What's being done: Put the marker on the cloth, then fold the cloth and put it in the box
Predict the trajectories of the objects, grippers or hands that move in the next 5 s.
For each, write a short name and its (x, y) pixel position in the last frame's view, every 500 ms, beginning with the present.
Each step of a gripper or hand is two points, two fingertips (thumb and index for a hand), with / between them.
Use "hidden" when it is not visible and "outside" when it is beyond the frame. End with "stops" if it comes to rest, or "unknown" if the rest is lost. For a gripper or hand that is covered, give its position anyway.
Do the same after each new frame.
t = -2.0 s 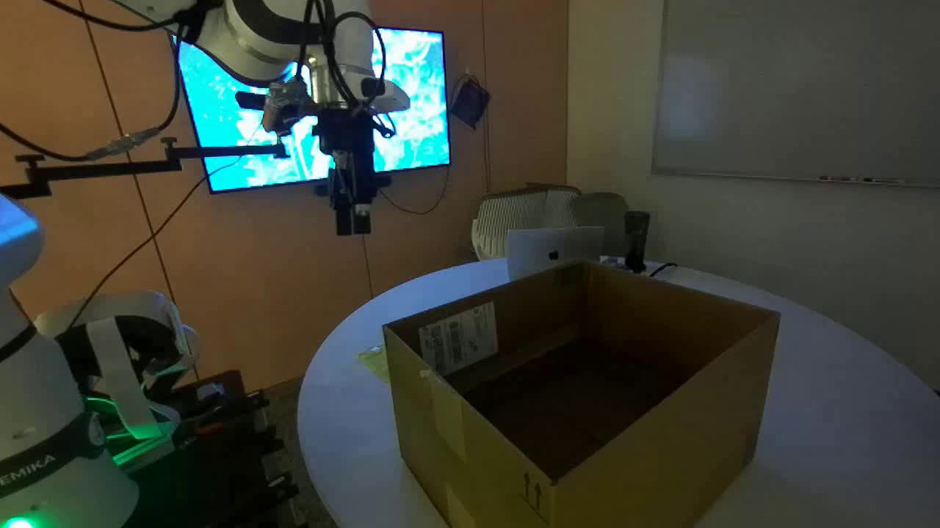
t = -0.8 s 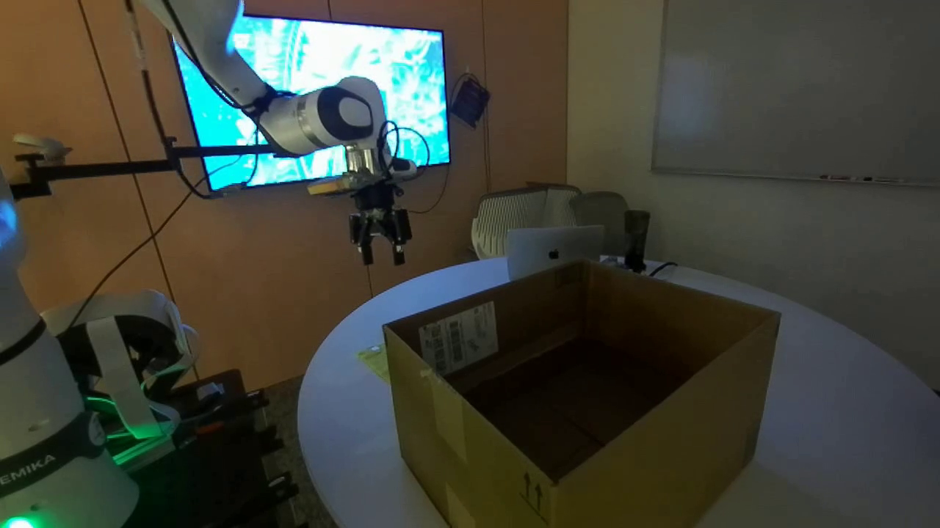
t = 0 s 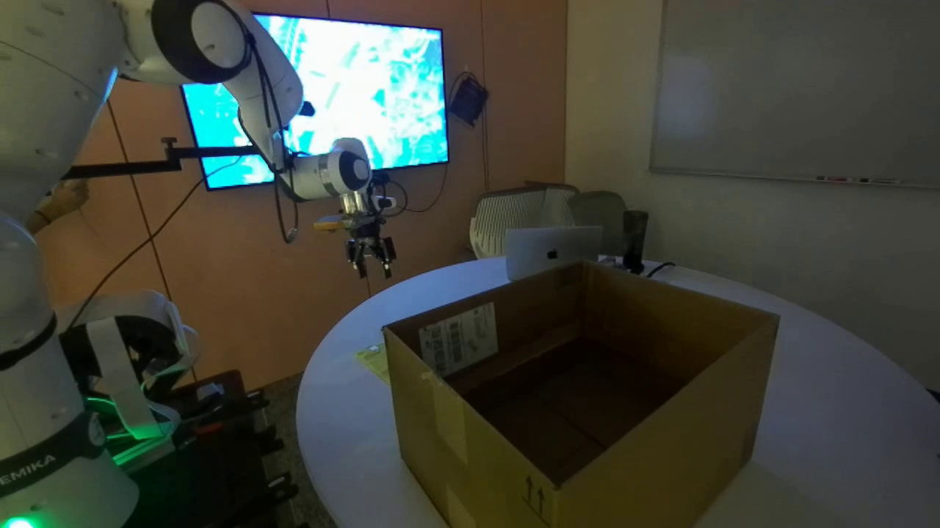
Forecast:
human hand: (69, 182)/(85, 191) (81, 201)/(96, 213) (101, 213)/(115, 223) (115, 223)/(130, 232) (117, 228)/(131, 237) (114, 231)/(127, 239) outside outside outside outside outside
gripper: (389, 277)/(365, 277) (382, 294)/(360, 289) (383, 314)/(364, 305) (397, 317)/(376, 309) (411, 320)/(390, 313) (411, 323)/(396, 319) (406, 321)/(402, 321) (415, 321)/(411, 320) (436, 317)/(432, 316) (433, 341)/(430, 340) (438, 358)/(434, 357)

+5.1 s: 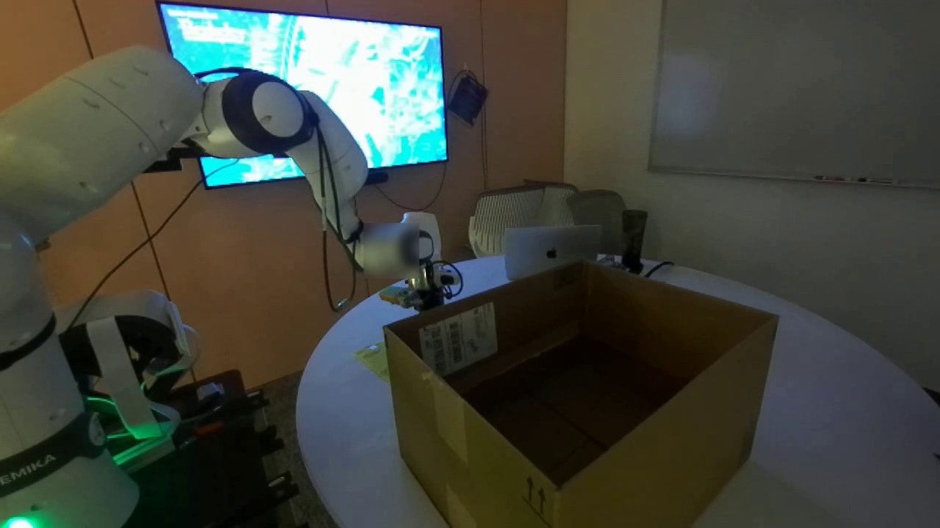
gripper: (437, 358)/(435, 357) (438, 354)/(428, 349) (431, 341)/(416, 332) (410, 370)/(403, 354) (404, 400)/(404, 378) (411, 412)/(415, 387) (423, 407)/(428, 380) (422, 416)/(428, 389) (425, 416)/(428, 399) (422, 395)/(422, 393) (416, 354)/(416, 353)

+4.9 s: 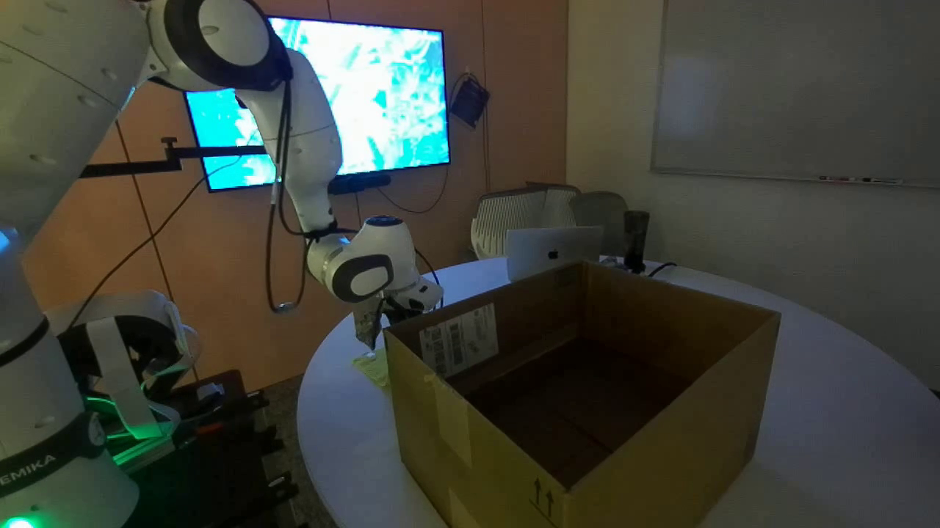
gripper: (417, 365)/(416, 363) (396, 341)/(395, 340) (361, 351)/(360, 350) (364, 342)/(355, 338) (375, 319)/(352, 311) (359, 325)/(327, 321) (350, 348)/(312, 352) (355, 353)/(318, 365) (352, 351)/(323, 370) (360, 362)/(333, 382) (360, 366)/(350, 374)

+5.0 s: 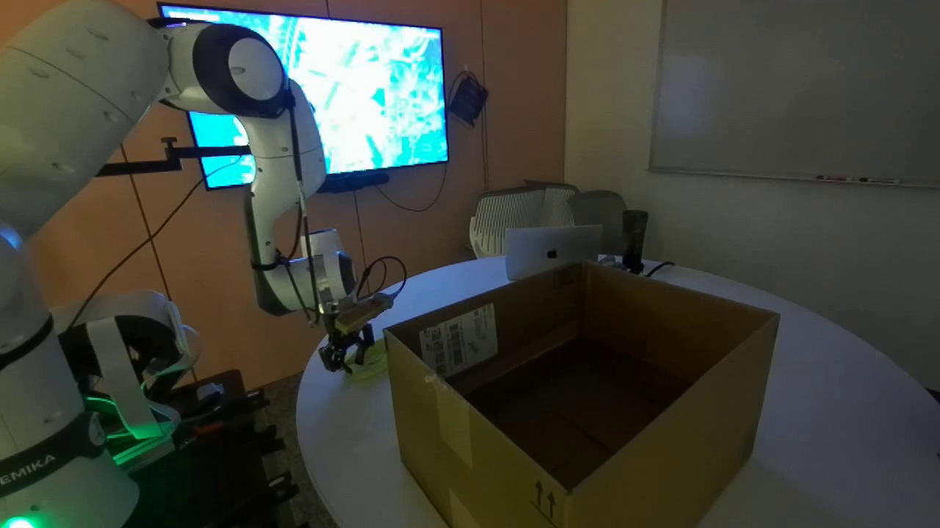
human hand: outside outside outside (62, 202)/(78, 208) (105, 208)/(125, 212) (126, 208)/(145, 211) outside outside outside outside outside
gripper: (360, 366)/(350, 374) (365, 366)/(360, 369) (385, 345)/(380, 348) (409, 319)/(405, 323) (432, 317)/(417, 323) (454, 316)/(424, 319) (462, 322)/(438, 317) (460, 319)/(444, 311) (452, 318)/(439, 308) (459, 321)/(435, 314) (468, 331)/(439, 329)

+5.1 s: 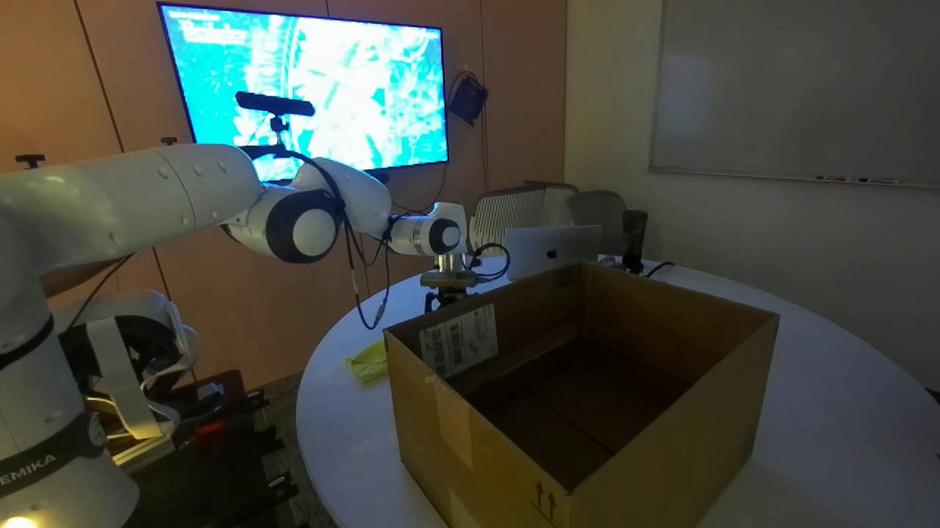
yellow cloth: (397, 353) (398, 353) (402, 353) (402, 352) (403, 350) (404, 346) (398, 344) (383, 347) (367, 358) (356, 370) (352, 375)
gripper: (471, 330)/(440, 330) (480, 330)/(450, 336) (483, 332)/(459, 342) (469, 336)/(462, 340) (453, 330)/(450, 330) (438, 316)/(434, 316) (421, 314)/(416, 314) (385, 321)/(381, 320) (361, 339)/(356, 338) (337, 367)/(330, 366) (345, 353)/(317, 351)

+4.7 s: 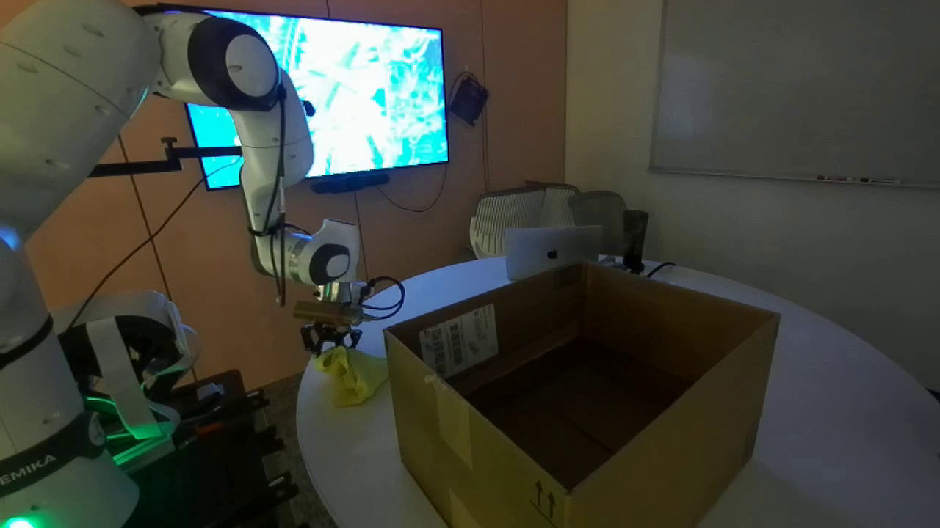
yellow cloth: (352, 375) (352, 374) (352, 374) (352, 374) (350, 374) (351, 376) (354, 377) (358, 378) (377, 363) (426, 313) (478, 264)
gripper: (338, 368)/(321, 366) (350, 330)/(314, 328) (357, 315)/(321, 316) (359, 345)/(324, 346) (366, 362)/(334, 361) (378, 373)/(347, 370) (379, 381)/(348, 378) (379, 383)/(362, 381) (389, 372)/(381, 371) (430, 319)/(423, 318) (481, 267)/(475, 266)

